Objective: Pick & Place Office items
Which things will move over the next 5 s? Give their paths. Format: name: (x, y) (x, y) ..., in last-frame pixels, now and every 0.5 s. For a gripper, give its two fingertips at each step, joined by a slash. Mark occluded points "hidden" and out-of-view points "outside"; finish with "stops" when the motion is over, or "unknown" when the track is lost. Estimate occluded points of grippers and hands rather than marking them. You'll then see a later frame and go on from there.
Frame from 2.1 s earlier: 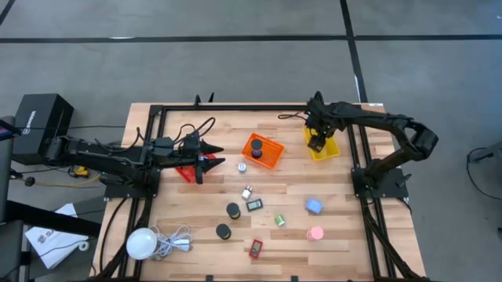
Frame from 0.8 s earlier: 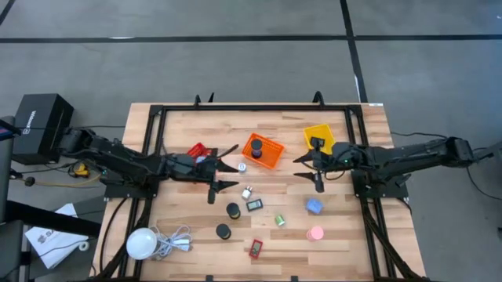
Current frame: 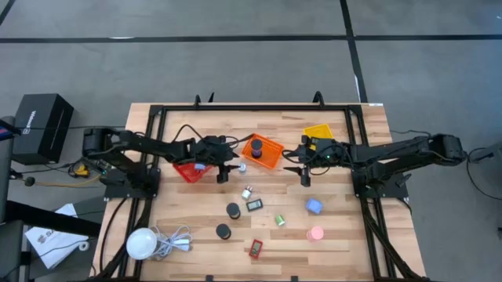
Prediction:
white cube charger: (242, 168) (242, 168) (242, 167) (242, 166) (242, 166) (242, 164) (242, 161) (216, 156) (196, 160) hidden hidden
robot's left gripper: (239, 157)/(240, 166) (242, 162)/(242, 170) (243, 162)/(242, 170) (245, 161)/(245, 170) (244, 163)/(244, 172) (242, 165)/(242, 173) (244, 160)/(244, 167) (211, 155)/(213, 161) (192, 163)/(196, 168) (190, 159)/(195, 166) (194, 158)/(200, 165)

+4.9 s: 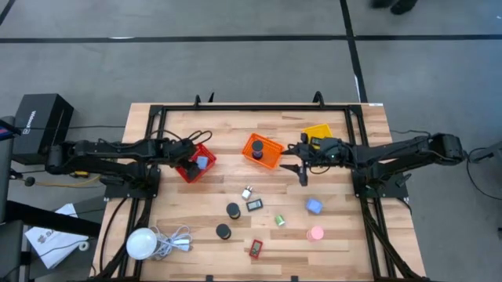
pink thread spool: (315, 233) (315, 233) (315, 233) (315, 233) (315, 233) (309, 224) (302, 213) (295, 201) (290, 192) stops
robot's left gripper: (192, 158)/(198, 165) (208, 155)/(212, 163) (215, 158)/(218, 167) (220, 154)/(224, 163) stops
robot's right gripper: (279, 165)/(280, 155) (280, 178)/(279, 167) (317, 232)/(305, 225) (321, 244)/(309, 239) (319, 244)/(307, 239) (317, 242)/(307, 237) (310, 233)/(300, 227) (295, 211)/(287, 204) (285, 189)/(280, 184) (277, 180)/(273, 175) (278, 182)/(274, 176)

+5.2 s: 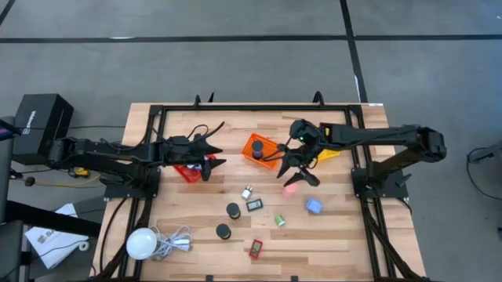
robot's right gripper: (284, 185)/(278, 178) (301, 197)/(295, 189) (291, 187)/(286, 179) (285, 195)/(277, 183) (288, 199)/(281, 186) (291, 194)/(285, 181) (291, 194)/(286, 181) (290, 193)/(286, 183) (288, 192)/(284, 184) (277, 170)/(273, 161) (273, 150)/(269, 141)

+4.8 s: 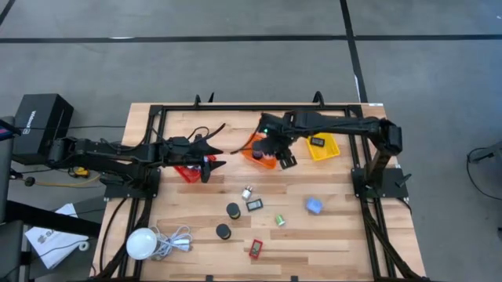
robot's left gripper: (224, 153)/(226, 162) (224, 152)/(226, 162) (224, 153)/(226, 163) (224, 154)/(227, 164) (224, 154)/(227, 164) (224, 154)/(227, 164) (224, 155)/(227, 165) (226, 164)/(226, 175) (226, 170)/(226, 181) (227, 169)/(227, 180) (229, 162)/(229, 174)
robot's right gripper: (273, 155)/(270, 146) (273, 151)/(270, 142) (267, 156)/(264, 148) (267, 155)/(265, 149) (268, 156)/(265, 149) (270, 159)/(267, 152) (281, 185)/(278, 177) (291, 212)/(286, 203) (306, 213)/(305, 204) (312, 212)/(314, 204) (313, 210)/(316, 199)

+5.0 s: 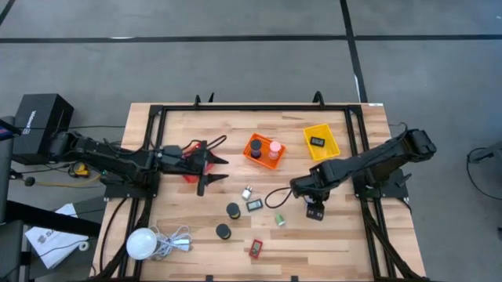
robot's right gripper: (313, 210)/(316, 199) (276, 210)/(273, 197) (258, 209)/(254, 196) (256, 213)/(252, 201) (259, 209)/(258, 203) (289, 181)/(288, 174) (319, 150)/(321, 144) (320, 146)/(323, 140) (319, 151)/(322, 142) (317, 146)/(321, 137) (303, 161)/(305, 149)

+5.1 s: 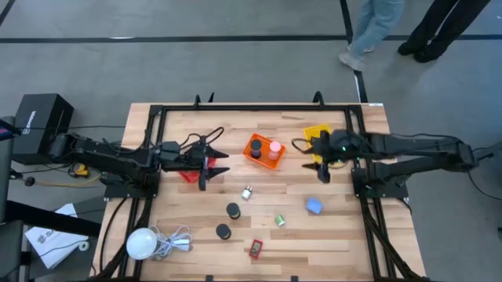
robot's left gripper: (229, 157)/(230, 169) (229, 167)/(228, 179) (229, 171)/(228, 183) (229, 171)/(228, 183) (229, 165)/(229, 176) (250, 175)/(251, 186) (260, 186)/(262, 196) (252, 182)/(257, 190) (245, 185)/(252, 192) (243, 191)/(249, 199) (244, 190)/(248, 196)
robot's right gripper: (302, 165)/(303, 154) (295, 184)/(293, 171) (289, 176)/(288, 164) (287, 180)/(287, 169) (286, 175)/(285, 163) (286, 165)/(287, 154) stops

